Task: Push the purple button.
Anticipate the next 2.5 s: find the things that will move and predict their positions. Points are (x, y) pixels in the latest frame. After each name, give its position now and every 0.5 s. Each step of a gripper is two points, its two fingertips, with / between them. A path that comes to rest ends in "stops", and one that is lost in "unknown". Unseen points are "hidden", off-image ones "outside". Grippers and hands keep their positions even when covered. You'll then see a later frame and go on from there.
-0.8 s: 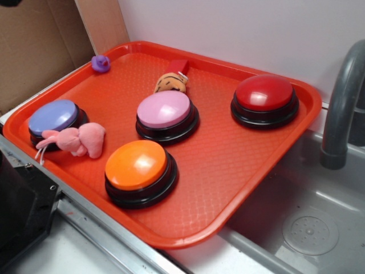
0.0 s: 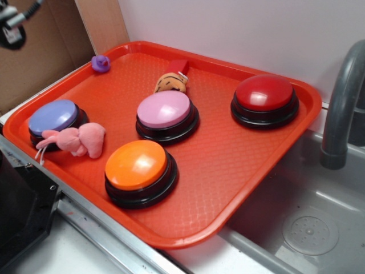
robot's right gripper: outside/(20, 50) (24, 89)/(54, 101) (47, 108)/(74, 123) (44, 109)/(68, 125) (36, 77)/(61, 91) (37, 73)/(62, 87)

